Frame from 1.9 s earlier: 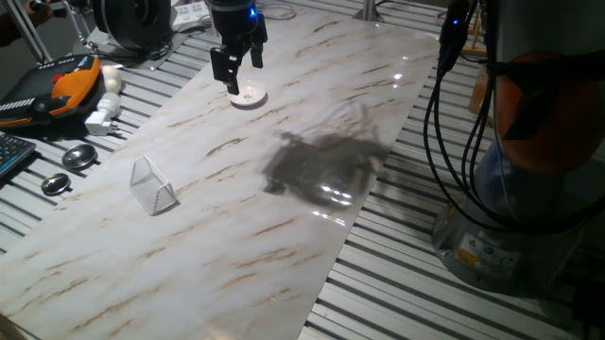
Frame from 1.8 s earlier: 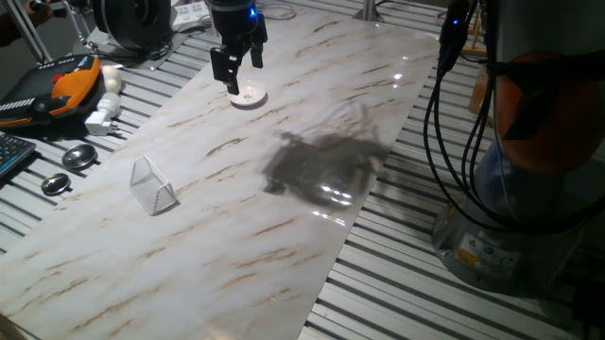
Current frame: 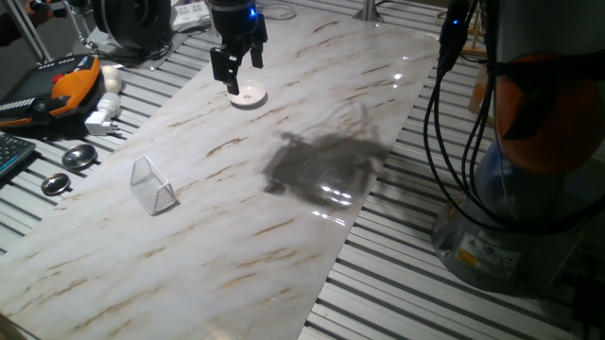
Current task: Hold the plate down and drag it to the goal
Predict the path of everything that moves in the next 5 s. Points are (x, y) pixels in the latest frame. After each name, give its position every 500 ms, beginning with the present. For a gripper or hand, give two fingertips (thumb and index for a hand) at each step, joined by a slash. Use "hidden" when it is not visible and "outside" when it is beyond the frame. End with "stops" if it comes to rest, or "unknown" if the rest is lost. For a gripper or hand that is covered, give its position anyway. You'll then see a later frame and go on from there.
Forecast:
gripper: (234, 91)/(257, 67) (234, 91)/(257, 67) (234, 91)/(257, 67) (237, 90)/(254, 71) (241, 88)/(250, 78) (245, 83)/(245, 83) (245, 84)/(245, 84) (245, 88)/(245, 88) (247, 90)/(247, 90) (250, 91)/(250, 91) (252, 86)/(252, 86)

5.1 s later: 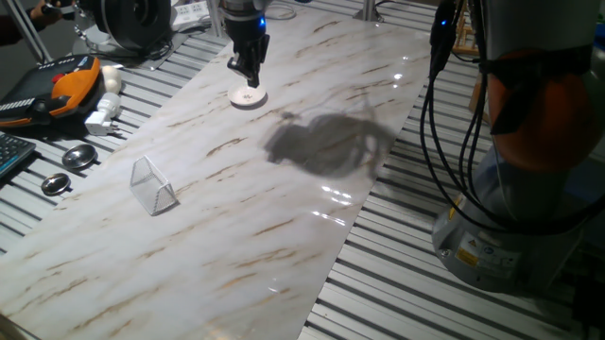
gripper: (253, 85)/(253, 85) (253, 83)/(253, 83) (251, 85)/(251, 85) (251, 84)/(251, 84) (252, 84)/(252, 84) (252, 84)/(252, 84) (250, 77)/(250, 77) stops

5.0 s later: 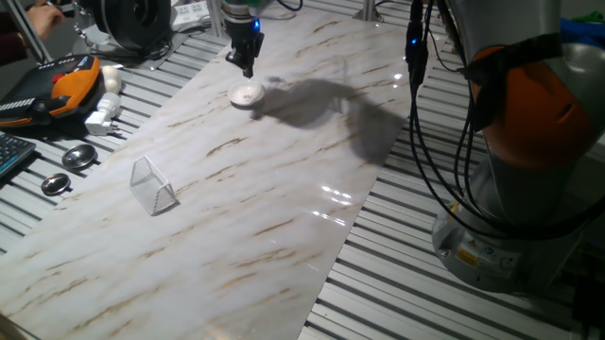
human hand: (54, 21)/(64, 16) (49, 18)/(59, 13) (40, 13)/(47, 8) (40, 17)/(47, 11) (42, 17)/(48, 10) (44, 16)/(51, 10) (45, 18)/(53, 11) (44, 19)/(52, 14) (44, 21)/(51, 15) stops
gripper: (247, 76)/(247, 76) (247, 77)/(247, 77) (248, 76)/(248, 76) (248, 76)/(248, 76) (250, 80)/(250, 80) (248, 87)/(248, 87) (246, 93)/(246, 93) (243, 96)/(243, 96) (242, 99)/(242, 99) (240, 102)/(240, 102) (239, 104)/(239, 104)

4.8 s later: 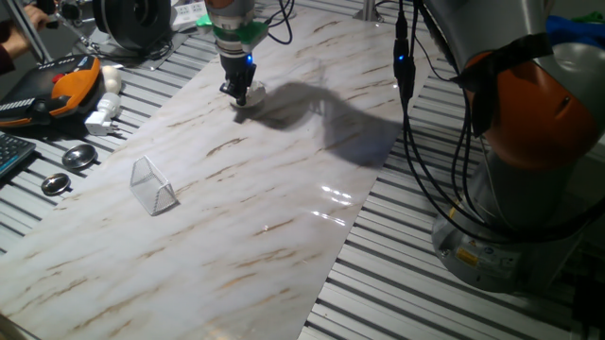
small white plate: (247, 94) (247, 95) (245, 98) (244, 100) (243, 103) (242, 104) (241, 104) (241, 104) (240, 106) (238, 109) (236, 112)
human hand: (42, 23)/(48, 17) (41, 23)/(47, 17) (39, 24)/(45, 18) (38, 25)/(43, 20) (36, 25)/(42, 21) (36, 25)/(42, 21) (36, 25)/(42, 21) (36, 25)/(42, 21) (33, 28)/(37, 22) (27, 33)/(30, 25) (22, 37)/(22, 27)
gripper: (240, 104)/(240, 104) (238, 105)/(238, 105) (236, 107)/(236, 107) (234, 109)/(234, 109) (232, 110)/(232, 110) (231, 113)/(231, 113) (231, 113)/(231, 113) (232, 111)/(232, 111) (231, 117)/(231, 117) (229, 119)/(229, 119) (227, 121)/(227, 121)

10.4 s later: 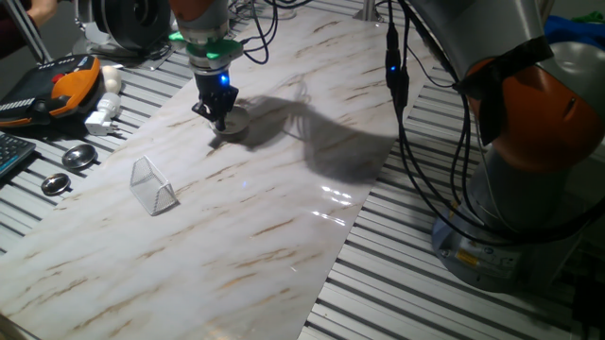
small white plate: (229, 120) (226, 123) (224, 126) (222, 129) (219, 132) (216, 136) (213, 140) (210, 143) (206, 147) (203, 152) (200, 154)
gripper: (219, 128)/(219, 128) (216, 133)/(216, 133) (213, 136)/(213, 136) (211, 138)/(211, 138) (208, 143)/(208, 143) (205, 145)/(205, 145) (202, 149)/(202, 149) (198, 153)/(198, 153) (194, 158)/(194, 158) (191, 161)/(191, 161) (187, 165)/(187, 165)

